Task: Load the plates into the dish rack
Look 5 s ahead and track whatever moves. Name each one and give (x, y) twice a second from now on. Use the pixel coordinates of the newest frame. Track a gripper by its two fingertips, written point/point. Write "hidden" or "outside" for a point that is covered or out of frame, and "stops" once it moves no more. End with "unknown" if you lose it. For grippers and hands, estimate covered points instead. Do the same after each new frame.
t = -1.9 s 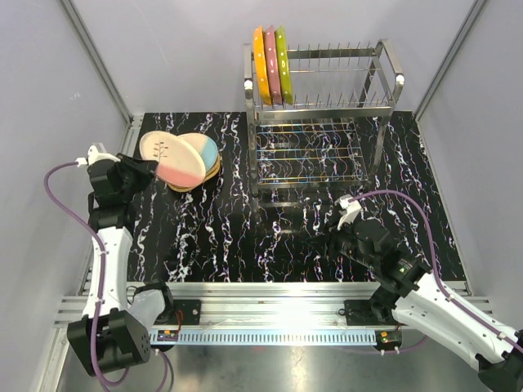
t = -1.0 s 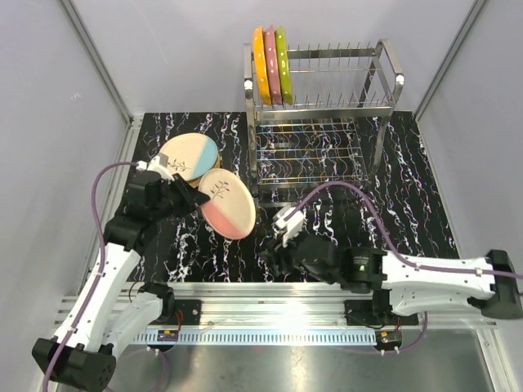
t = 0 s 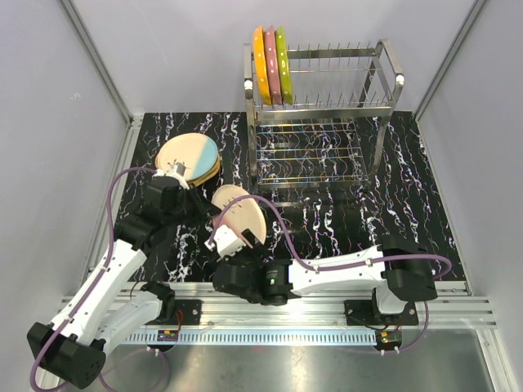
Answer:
cream and pink plate: (239, 217) (243, 219) (244, 223) (248, 226) (255, 232) (269, 224) (299, 173) (325, 99) (322, 37) (311, 40) (301, 49)
robot's left gripper: (218, 211)/(220, 210) (220, 213)/(223, 212) (225, 212)/(227, 210) (229, 213)/(232, 211) (226, 195)/(236, 188) (198, 174)/(225, 169) (187, 197)/(215, 197) (182, 193)/(211, 192) stops
robot's right gripper: (230, 253)/(250, 238) (236, 247)/(253, 234) (246, 240)/(249, 238) (251, 242)/(253, 240) (257, 246)/(260, 244) (271, 241)/(274, 239) (300, 195)/(304, 193) (329, 110)/(334, 109) (322, 44)/(327, 43) (299, 59)/(303, 58) (298, 60)/(302, 60)

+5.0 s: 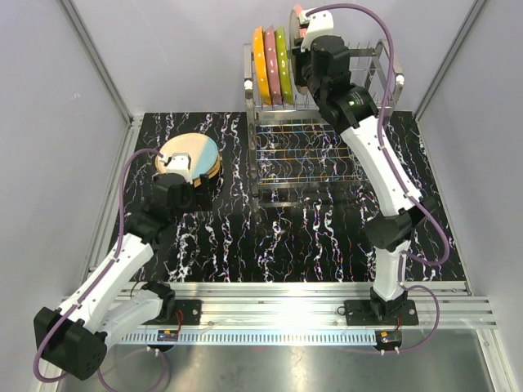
cream and pink plate: (301, 49) (300, 51) (301, 59) (299, 60) (295, 61) stops
cream and blue plate: (188, 157) (188, 157) (188, 157) (188, 157) (188, 157) (188, 157) (188, 157) (188, 157) (189, 157) (193, 162) (197, 167)
robot's left gripper: (180, 193)/(209, 193) (181, 194)/(210, 193) (181, 194)/(210, 194) (181, 194)/(210, 194) (181, 194)/(210, 194) (179, 194)/(209, 194) (164, 198)/(191, 188) (166, 193)/(183, 175) (174, 189)/(186, 173) (178, 180)/(179, 178) (174, 178)/(174, 177)
robot's right gripper: (298, 60)/(302, 60) (296, 62)/(300, 61) (297, 63)/(304, 63) (295, 60)/(308, 59) (302, 47)/(317, 47) (312, 68)/(327, 67) (330, 158)/(341, 153) (316, 209)/(323, 205) (313, 211)/(319, 207) stops

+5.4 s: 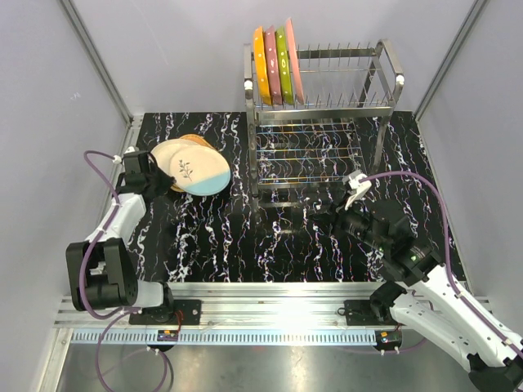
cream and blue plate: (200, 171) (204, 185) (210, 199) (214, 205) (220, 207) (224, 209) (227, 210) (232, 212) (249, 223) (281, 234) (305, 219)
robot's left gripper: (173, 180)/(173, 180) (176, 190)/(176, 189) (181, 200)/(182, 200) (187, 208)/(187, 207) (192, 210)/(192, 209) (195, 212)/(195, 212) (197, 211)/(198, 210) (198, 206)/(207, 203) (187, 198)/(209, 191) (179, 199)/(204, 193) (178, 200)/(203, 194)
robot's right gripper: (310, 215)/(316, 211) (309, 216)/(315, 212) (302, 222)/(308, 218) (249, 252)/(258, 242) (205, 245)/(222, 227) (219, 238)/(235, 222) (225, 228)/(232, 221) (233, 227)/(239, 222) (247, 236)/(251, 232) (277, 235)/(281, 232) (305, 220)/(309, 217)

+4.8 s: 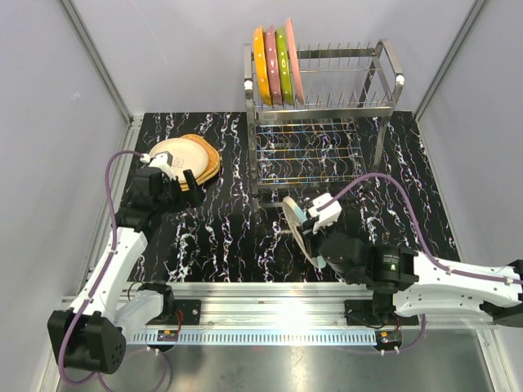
cream and blue plate: (303, 233) (308, 190) (331, 111) (334, 66) (321, 53) (317, 48) (312, 50) (311, 60) stops
robot's right gripper: (299, 225)/(303, 223) (305, 185)/(310, 183) (330, 96)/(337, 95) (331, 37)/(337, 36) (317, 32)/(322, 31) (313, 29)/(318, 28) (305, 35)/(310, 35) (309, 43)/(313, 43) (310, 43)/(315, 43) (307, 39)/(318, 39) (306, 40)/(319, 40)

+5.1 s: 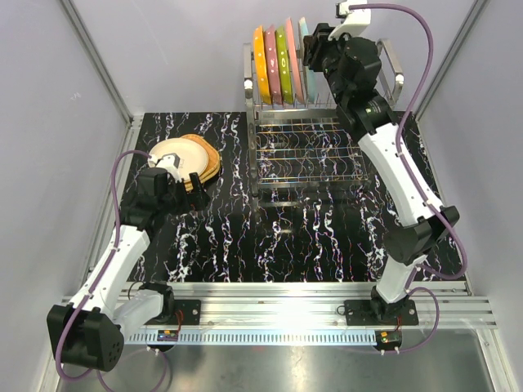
cream plate with bear print: (177, 160) (177, 160) (177, 160) (177, 160) (177, 160) (177, 160) (179, 161) (179, 160) (180, 155) (204, 171) (230, 208)
robot's left gripper: (183, 202)/(209, 198) (183, 202)/(209, 198) (176, 202)/(203, 198) (157, 196)/(185, 186) (159, 186)/(177, 178) (150, 176)/(160, 170) (156, 175)/(158, 174) (154, 171)/(154, 171) (149, 157)/(149, 157) (167, 174)/(167, 174) (193, 202)/(193, 202)
robot's right gripper: (306, 38)/(319, 38) (310, 36)/(324, 37) (339, 96)/(354, 87) (318, 212)/(323, 205) (317, 229)/(322, 225) (318, 229)/(322, 225) (317, 229)/(321, 225) (316, 229)/(321, 226) (317, 229)/(321, 226) (313, 229)/(318, 226) (285, 245)/(294, 239)

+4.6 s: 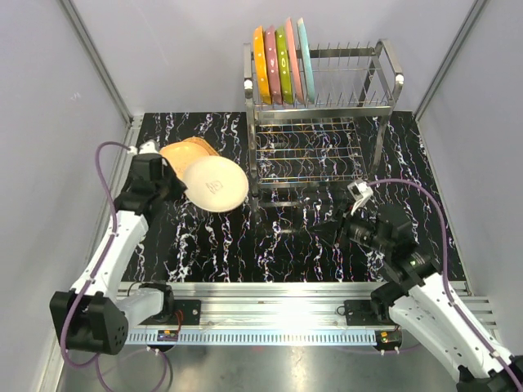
cream plate with bear print: (216, 184) (234, 215) (248, 233) (248, 237) (249, 238) (254, 234) (261, 235) (267, 237) (264, 244) (258, 252) (255, 257)
robot's left gripper: (182, 184)/(182, 184) (201, 208)/(201, 208) (218, 220)/(218, 220) (219, 223)/(219, 223) (221, 223)/(221, 223) (223, 220)/(223, 220) (232, 220)/(233, 220) (228, 209)/(245, 211) (229, 189)/(250, 192) (245, 197)/(257, 207) (252, 202)/(261, 208)
robot's right gripper: (310, 228)/(315, 225) (273, 255)/(285, 244) (240, 262)/(260, 238) (238, 264)/(256, 240) (228, 271)/(247, 246) (245, 256)/(262, 236) (244, 257)/(253, 245) (248, 252)/(258, 241) (250, 259)/(261, 247) (246, 267)/(255, 254) (242, 270)/(249, 258)

